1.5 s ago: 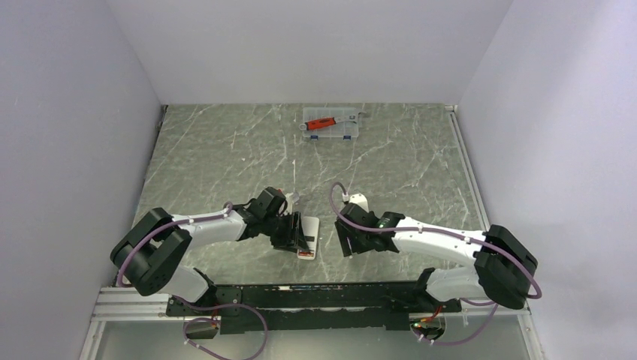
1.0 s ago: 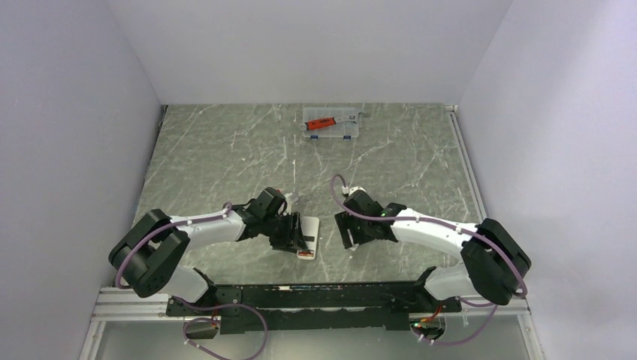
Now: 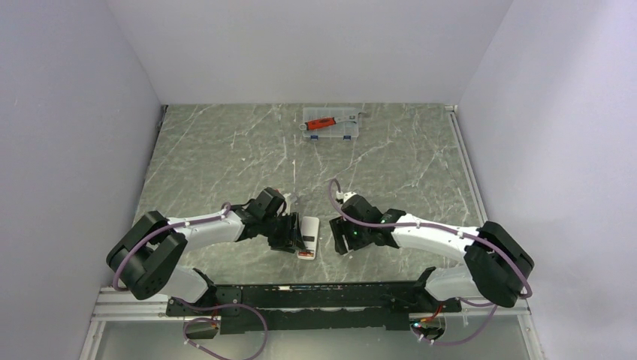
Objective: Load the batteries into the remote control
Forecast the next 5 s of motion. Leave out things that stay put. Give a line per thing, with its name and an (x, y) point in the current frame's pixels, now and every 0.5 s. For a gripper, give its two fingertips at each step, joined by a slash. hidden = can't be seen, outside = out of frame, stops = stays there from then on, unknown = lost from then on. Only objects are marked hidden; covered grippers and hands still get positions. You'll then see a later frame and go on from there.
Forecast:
robot's left gripper: (295, 250)/(305, 249) (295, 250)/(305, 249) (295, 250)/(305, 249) (294, 251)/(304, 250) (292, 251)/(303, 250) (292, 251)/(303, 250) (294, 250)/(305, 249) (302, 253)/(312, 252) (315, 254)/(325, 253) (306, 251)/(317, 251) (287, 236)/(301, 236)
robot's right gripper: (336, 249)/(353, 242) (338, 252)/(357, 246) (337, 252)/(356, 245) (336, 252)/(353, 245) (336, 251)/(352, 245) (337, 251)/(348, 246) (340, 250)/(352, 246) (341, 253)/(353, 248) (341, 256)/(353, 251) (338, 255)/(349, 249) (327, 245)/(336, 234)

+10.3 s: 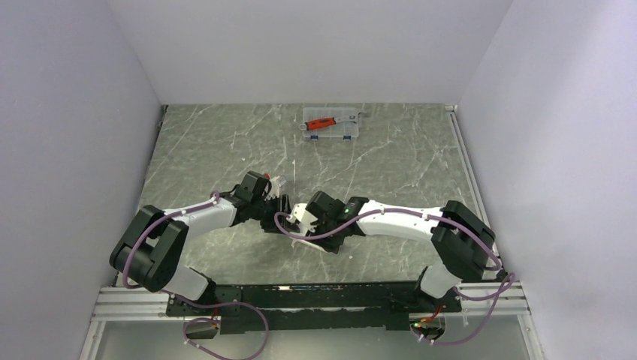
robot's left gripper: (289, 232)/(299, 230) (289, 232)/(299, 230) (290, 232)/(299, 230) (290, 232)/(300, 231) (290, 232)/(299, 231) (290, 233)/(300, 231) (290, 234)/(299, 232) (288, 238)/(296, 237) (292, 241)/(298, 240) stops
robot's right gripper: (328, 248)/(332, 236) (328, 247)/(332, 235) (328, 244)/(332, 232) (327, 244)/(331, 233) (327, 245)/(331, 233) (324, 243)/(327, 232) (322, 233)/(327, 221) (330, 225)/(340, 216) (331, 227)/(339, 223) (334, 235)/(343, 232) (336, 233)/(342, 232)

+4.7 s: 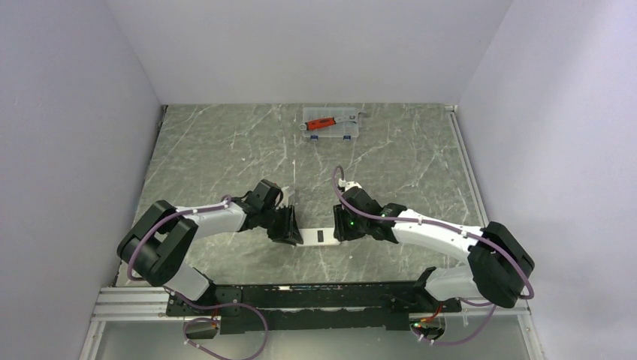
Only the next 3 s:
robot's left gripper: (296, 242)/(302, 242) (297, 242)/(302, 241) (297, 243)/(303, 242) (298, 243)/(303, 242) (296, 241)/(305, 239) (280, 230)/(303, 228) (265, 208)/(293, 206)
robot's right gripper: (335, 235)/(343, 233) (337, 234)/(342, 233) (337, 234)/(339, 234) (337, 234)/(339, 234) (337, 235)/(341, 234) (337, 223)/(358, 217) (353, 201)/(382, 196)

